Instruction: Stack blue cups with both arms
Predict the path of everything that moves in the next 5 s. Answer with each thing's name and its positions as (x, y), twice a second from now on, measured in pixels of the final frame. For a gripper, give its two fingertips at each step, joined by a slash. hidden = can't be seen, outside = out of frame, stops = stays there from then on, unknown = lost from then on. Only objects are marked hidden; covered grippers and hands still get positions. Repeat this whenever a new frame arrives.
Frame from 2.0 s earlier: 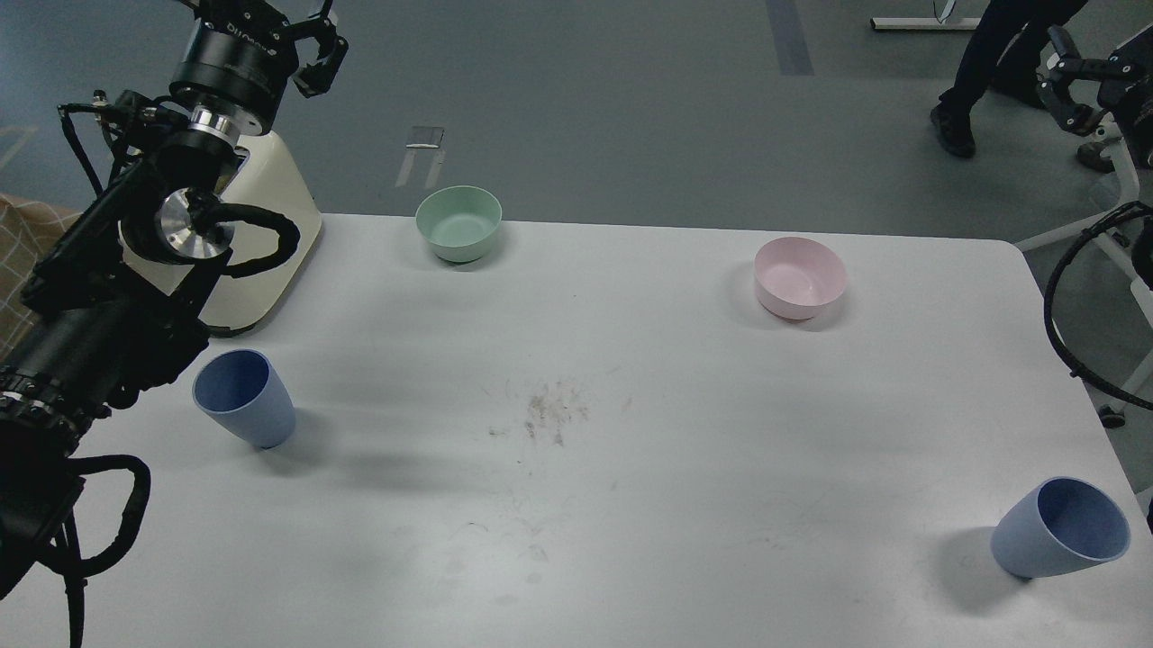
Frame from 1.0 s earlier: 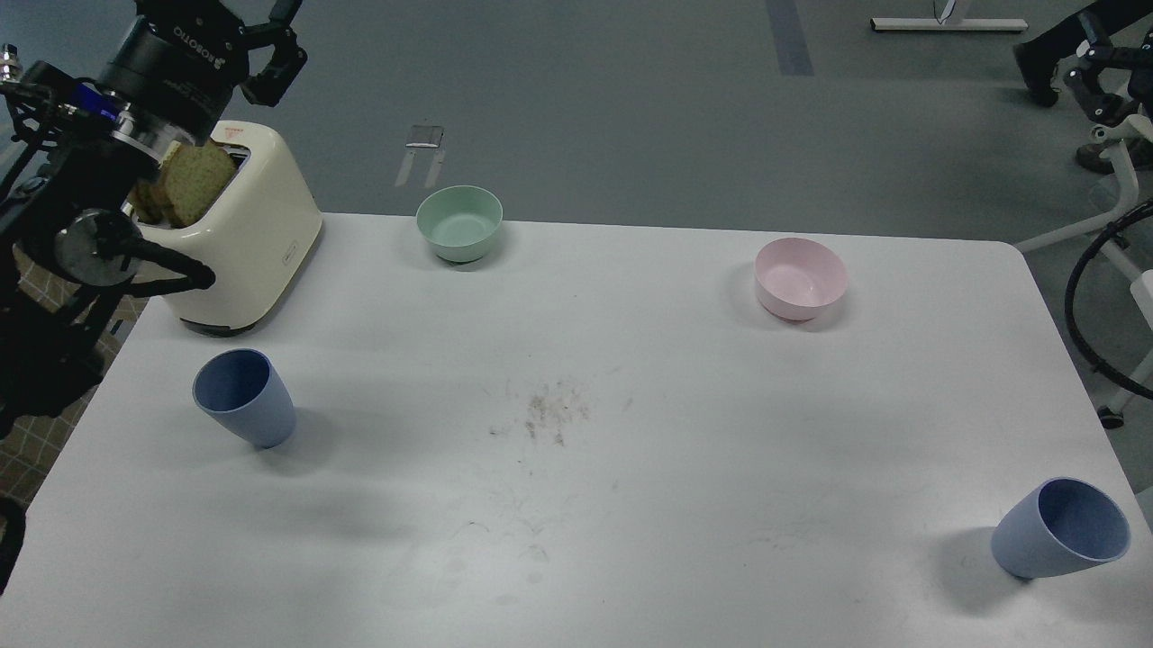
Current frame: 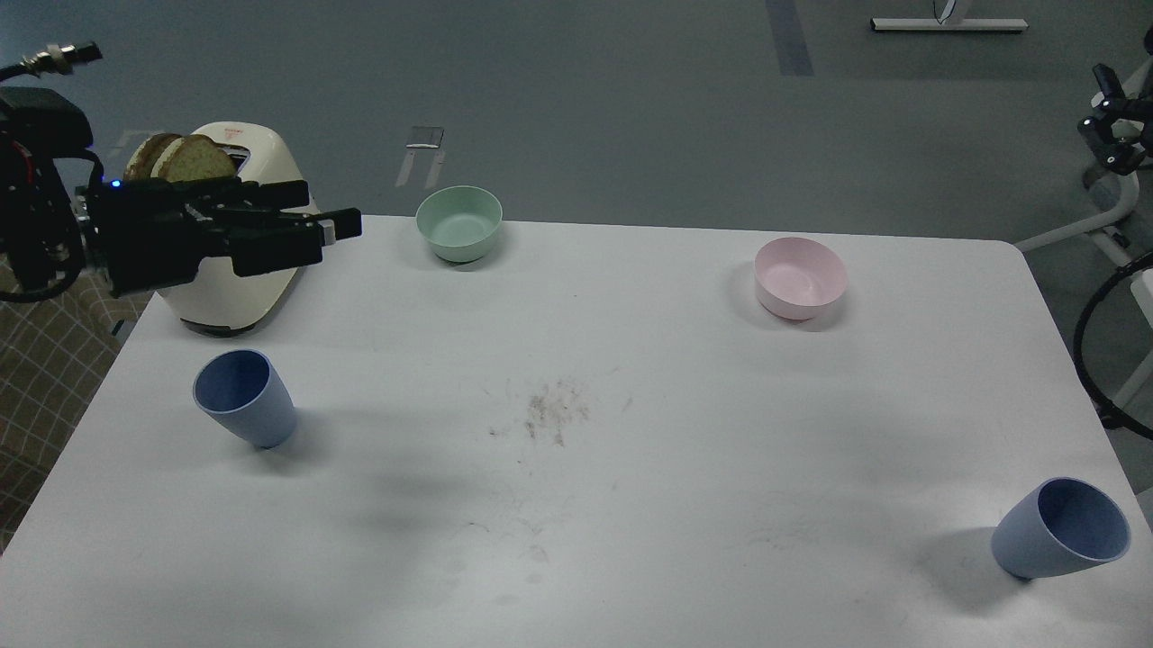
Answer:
blue cup: (245, 398) (245, 398) (245, 398) (247, 398) (252, 398) (342, 290) (585, 353) (601, 389) stops
robot's left gripper: (362, 226)/(314, 199) (274, 327)/(225, 283) (244, 359)/(199, 327) (234, 363)/(214, 351) (232, 369)/(232, 369) (317, 261)/(317, 261) (586, 315)/(586, 315) (606, 356)/(606, 356) (608, 388)/(590, 342) (624, 337)/(594, 283) outside/(504, 2)
robot's right gripper: outside/(1115, 58) outside/(1150, 56) outside/(1146, 59) outside/(1143, 68) outside/(1140, 72) outside outside outside outside outside outside

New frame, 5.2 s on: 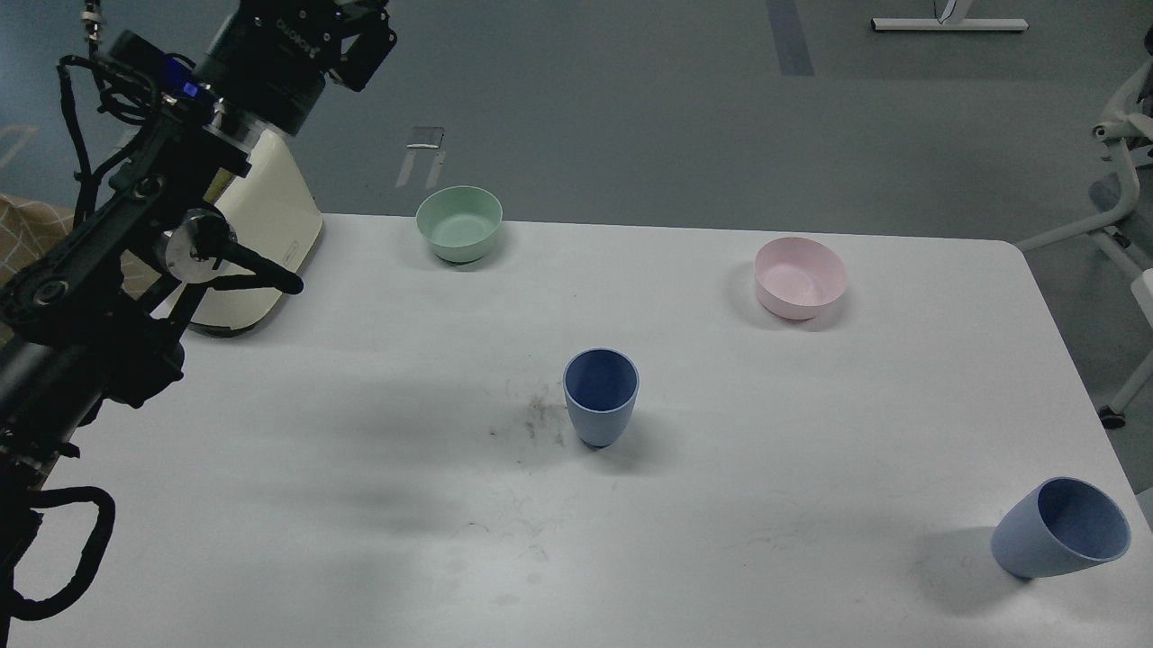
blue cup: (1059, 527) (1059, 527) (1059, 527) (1058, 526) (1053, 524) (1048, 521) (1056, 399) (998, 215) (760, 240) (608, 310) (605, 323)
robot's left gripper: outside outside outside/(368, 6) outside/(370, 4) outside/(371, 5) outside/(371, 2) outside/(371, 4) outside/(378, 8) outside/(385, 0) stops
robot's right gripper: outside (1142, 252)/outside (1106, 447)/outside (1107, 507)/outside (1107, 531)/(1122, 535) (1109, 519)/(1109, 519) (1136, 388)/(1136, 388) (1053, 183)/(1053, 183) (715, 217)/(715, 217) (633, 280)/(633, 280) (625, 297)/(625, 297)

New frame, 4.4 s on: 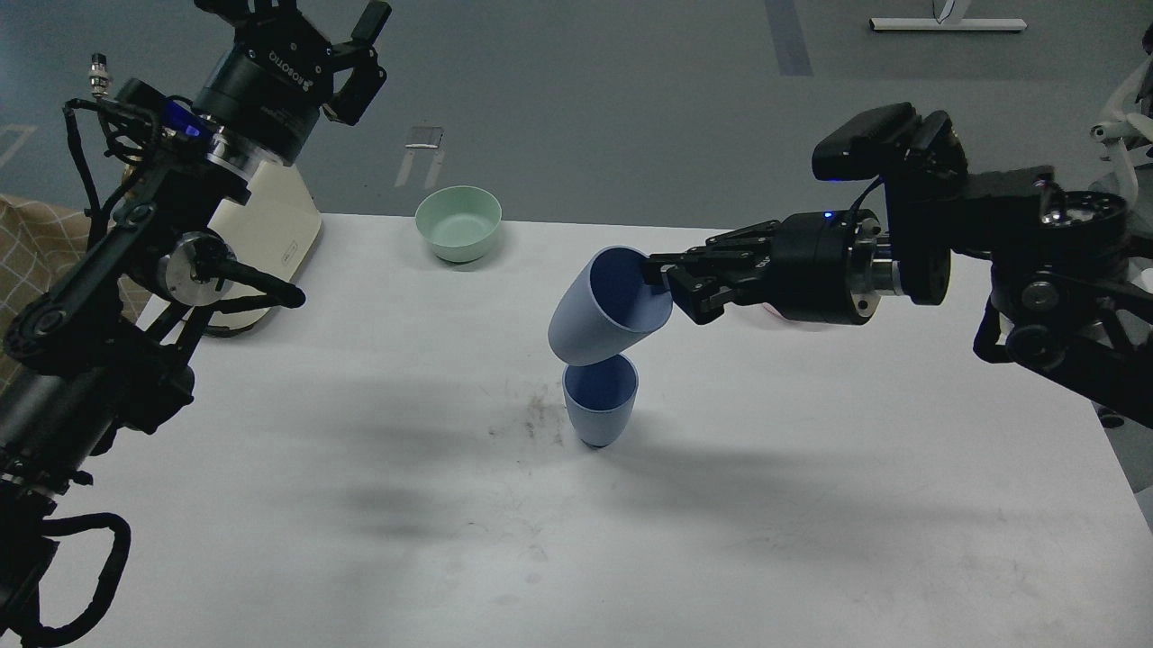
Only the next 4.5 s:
blue cup: (609, 306) (606, 319) (604, 332) (610, 347) (595, 367) (606, 362) (609, 367) (605, 370) stops
robot's left gripper: outside outside outside outside outside outside outside outside/(371, 12) outside outside
robot's right gripper: (640, 275)/(640, 275) (624, 295)/(624, 295) (633, 302)/(633, 302) (638, 317)/(643, 314) (638, 324)/(648, 317) (617, 310)/(669, 278) outside outside outside/(1077, 3) outside/(1024, 18)

